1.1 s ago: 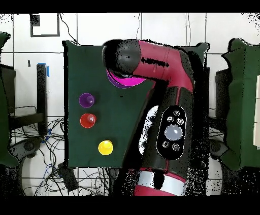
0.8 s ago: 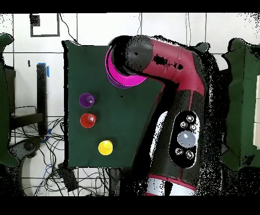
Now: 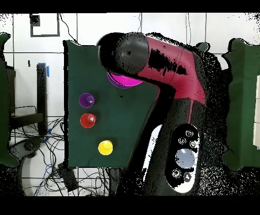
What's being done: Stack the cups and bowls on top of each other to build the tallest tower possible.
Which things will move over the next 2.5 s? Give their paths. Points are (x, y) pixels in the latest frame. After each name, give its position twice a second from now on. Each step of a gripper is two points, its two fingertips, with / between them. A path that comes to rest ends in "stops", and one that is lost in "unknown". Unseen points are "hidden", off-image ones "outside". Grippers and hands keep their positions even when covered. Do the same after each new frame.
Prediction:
gripper: (132, 47)/(141, 55) (125, 47)/(134, 54) (115, 47)/(124, 55) (108, 48)/(116, 56) (105, 51)/(112, 59) (102, 53)/(108, 61)

